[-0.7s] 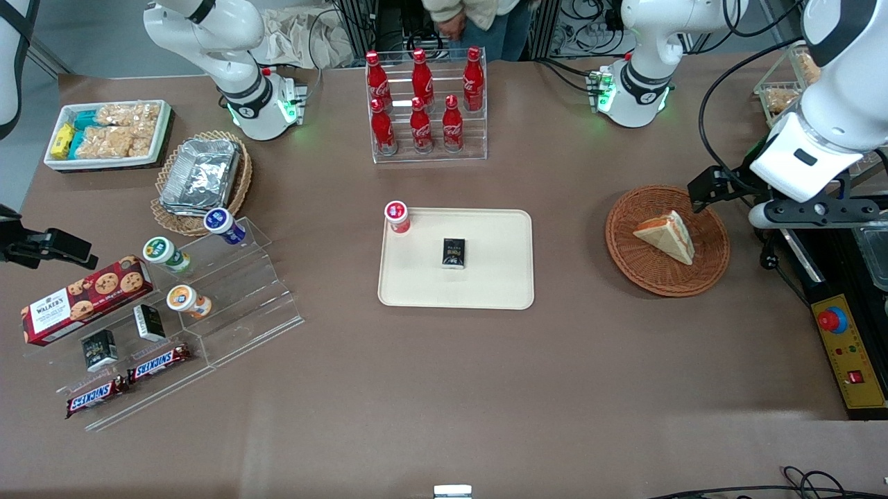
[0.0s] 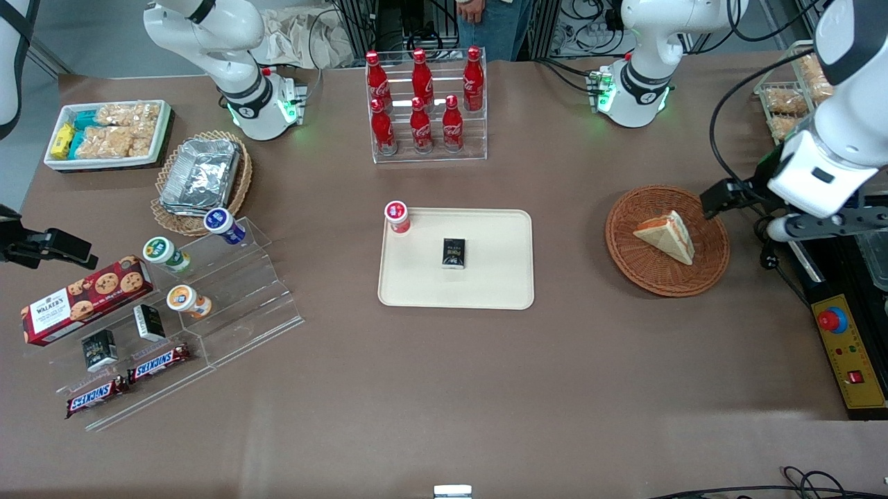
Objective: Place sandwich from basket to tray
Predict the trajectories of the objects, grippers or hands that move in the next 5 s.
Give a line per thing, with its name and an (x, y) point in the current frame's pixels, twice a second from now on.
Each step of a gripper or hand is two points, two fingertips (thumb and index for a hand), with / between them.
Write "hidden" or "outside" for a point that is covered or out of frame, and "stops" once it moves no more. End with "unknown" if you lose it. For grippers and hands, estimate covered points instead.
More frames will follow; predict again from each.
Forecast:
triangular sandwich: (667, 236) (667, 236) (667, 236) (667, 236) (667, 236) (667, 236) (667, 236) (667, 235) (672, 227) (668, 212) (602, 205)
hand on the left: (481, 11)/(476, 21) (479, 14)/(474, 25) (477, 16)/(471, 28) (471, 15)/(466, 26) (463, 13)/(457, 24) (453, 24)/(447, 36) (434, 40)/(429, 50) (451, 38)/(445, 48) (497, 25)/(491, 37) (512, 16)/(506, 28) (488, 18)/(482, 31)
hand on the right: outside outside outside outside outside outside (511, 18)/(518, 28) (536, 10)/(542, 18) outside outside outside
gripper: (706, 215)/(760, 209) (710, 218)/(750, 192) (723, 205)/(753, 177) (702, 219)/(726, 191) (683, 231)/(700, 201) (675, 237)/(692, 208) (670, 244)/(686, 215) (669, 238)/(676, 225) (669, 234)/(672, 229) (685, 205)/(692, 203) (599, 195)/(607, 194)

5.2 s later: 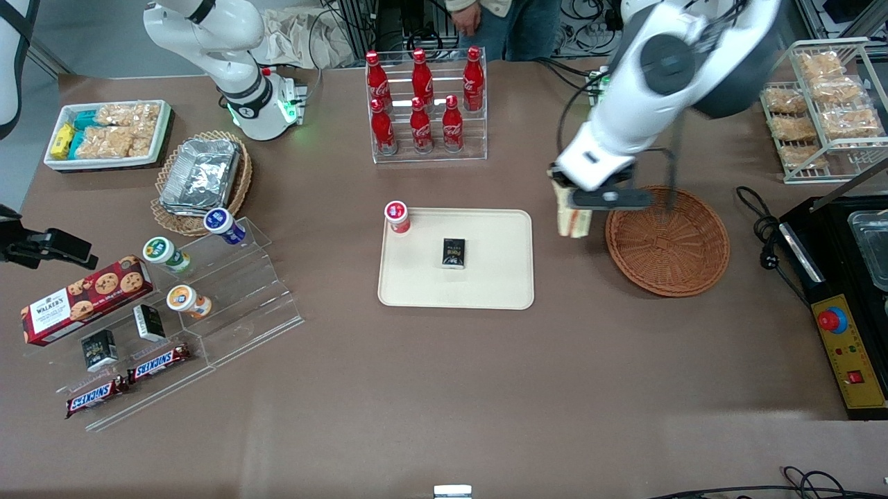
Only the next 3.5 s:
triangular sandwich: (572, 205) (530, 228) (524, 235) (519, 242) (519, 243) hidden (519, 243) (519, 243)
hand on the left: (479, 21)/(472, 35) (424, 33)/(418, 46) (450, 31)/(443, 45) (502, 21)/(496, 33) (503, 12)/(497, 24) (496, 8)/(489, 18) (496, 10)/(490, 20) (489, 18)/(483, 30)
gripper: (572, 192)/(580, 192) (528, 217)/(535, 217) (525, 226)/(531, 227) (520, 234)/(526, 234) (516, 237)/(531, 239) (511, 240)/(550, 240) (568, 240)/(617, 239) (675, 189)/(735, 190)

